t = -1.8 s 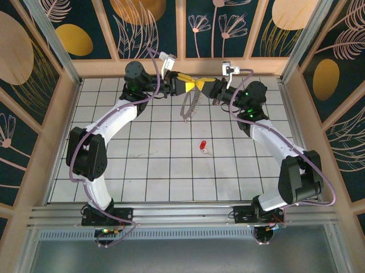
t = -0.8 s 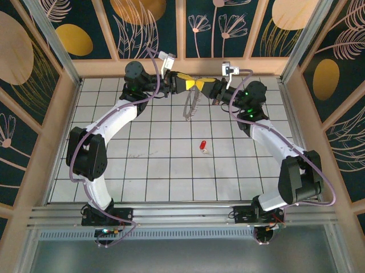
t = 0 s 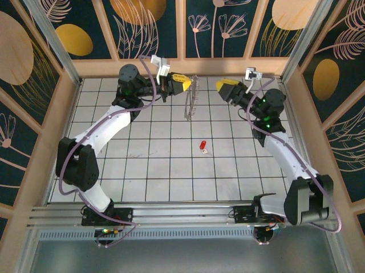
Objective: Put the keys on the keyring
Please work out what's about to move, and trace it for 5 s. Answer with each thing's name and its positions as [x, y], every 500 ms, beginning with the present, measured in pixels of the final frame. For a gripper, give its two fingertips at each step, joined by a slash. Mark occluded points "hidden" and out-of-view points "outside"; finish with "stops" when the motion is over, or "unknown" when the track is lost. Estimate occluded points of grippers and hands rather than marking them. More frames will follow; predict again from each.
large metal keyring with clips: [192, 98] [188, 96] [185, 98] [182, 104] [178, 106] stops
robot's left gripper: [190, 81]/[190, 81] [185, 77]/[185, 77] [182, 78]/[182, 78] [178, 90]/[179, 90] [174, 88]/[174, 88] [173, 88]/[174, 88] [173, 91]/[174, 91] stops
robot's right gripper: [217, 82]/[221, 81] [219, 108]/[224, 111] [214, 120]/[221, 124] [204, 140]/[212, 142] [198, 139]/[205, 140] [199, 141]/[207, 142] [200, 143]/[208, 145] [192, 140]/[199, 141] [196, 139]/[204, 139] [200, 149]/[205, 148] [201, 150]/[205, 149]

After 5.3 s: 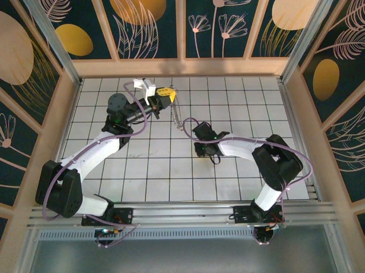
robot's right gripper: [200, 150]/[204, 149] [202, 147]/[202, 147] [202, 140]/[202, 140] [204, 141]/[204, 141] [205, 143]/[205, 143] [204, 141]/[209, 142] [205, 140]/[210, 141] [205, 143]/[209, 143] stops

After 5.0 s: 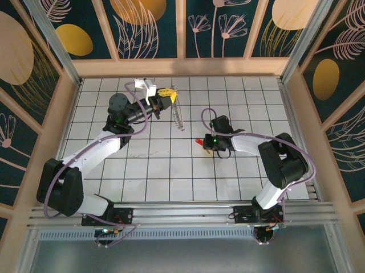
large metal keyring with clips: [177, 108] [177, 108] [181, 103] [187, 103] [194, 105] [195, 105] [195, 103] [195, 101] [194, 102] stops
key with red tag: [202, 145] [204, 143] [210, 115] [211, 105] [210, 100] [206, 99] [200, 98] [199, 96] [198, 94] stops
robot's left gripper: [175, 92]/[175, 92] [175, 92]/[175, 92] [179, 86]/[179, 86] [186, 86]/[186, 86] [192, 86]/[192, 86] [196, 87]/[196, 88] [192, 84]/[193, 84] [191, 82]/[191, 83] [191, 83]/[191, 84] [193, 85]/[193, 86] [193, 86]/[193, 86]
robot's right gripper: [205, 144]/[207, 145] [206, 140]/[206, 140] [212, 113]/[212, 113] [214, 99]/[214, 99] [214, 94]/[214, 94] [209, 93]/[209, 93] [206, 90]/[206, 90] [204, 90]/[204, 90] [200, 90]/[200, 90] stops

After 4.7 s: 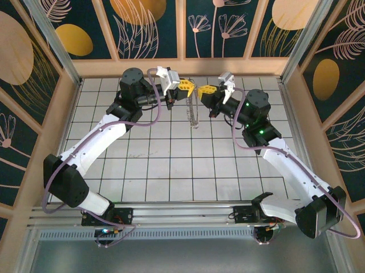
large metal keyring with clips: [193, 104] [192, 103] [194, 103] [192, 103] [194, 106] [191, 105] [192, 104] [193, 104] [192, 104] [185, 99] [190, 98]
key with red tag: [197, 93] [196, 92] [196, 93] [195, 92] [196, 93] [195, 94] [196, 93] [197, 91] [196, 90] [191, 87] [194, 86]
robot's left gripper: [193, 86]/[193, 86] [193, 86]/[193, 87] [193, 87]/[193, 88] [192, 87]/[192, 88] [192, 89]/[192, 90] [192, 90]/[192, 90] [192, 88]/[193, 88] [192, 86]/[192, 86] [188, 83]/[188, 84] [185, 80]/[185, 80] [189, 78]/[189, 78]
robot's right gripper: [199, 89]/[199, 89] [199, 88]/[199, 88] [198, 88]/[198, 88] [197, 87]/[197, 87] [200, 87]/[200, 87] [198, 91]/[198, 91] [201, 90]/[201, 90] [202, 89]/[202, 89] [202, 89]/[202, 89] [197, 91]/[197, 91] [214, 86]/[218, 82]

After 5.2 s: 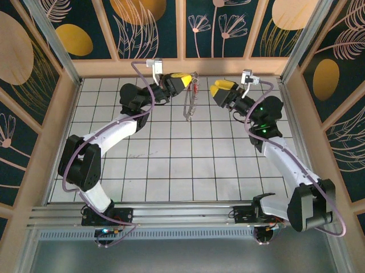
large metal keyring with clips: [191, 97] [186, 94] [188, 94] [187, 94] [186, 94] [186, 94] [185, 94] [182, 94] [185, 96] stops
key with red tag: [195, 85] [192, 84] [193, 83] [192, 83] [191, 84] [189, 84] [187, 84] [188, 85] [189, 86] stops
robot's right gripper: [212, 86]/[216, 82] [207, 85]/[209, 81] [199, 79]/[201, 76] [195, 76]/[197, 74] [193, 79]/[194, 77] [193, 81]/[193, 81] [189, 85]/[189, 84] [201, 84]/[204, 81] [194, 67]/[198, 66] [192, 69]/[195, 68] [192, 69]/[195, 69]

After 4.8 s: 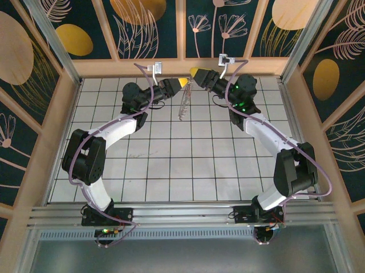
robot's right gripper: [192, 69]/[195, 69] [192, 69]/[195, 69] [191, 71]/[194, 71] [192, 73]/[194, 73] [187, 76]/[188, 76] [185, 78]/[185, 78] [184, 78]/[184, 78] [183, 78]/[183, 78] [183, 79]/[183, 79] [184, 78]/[184, 78] [186, 76]/[186, 76]

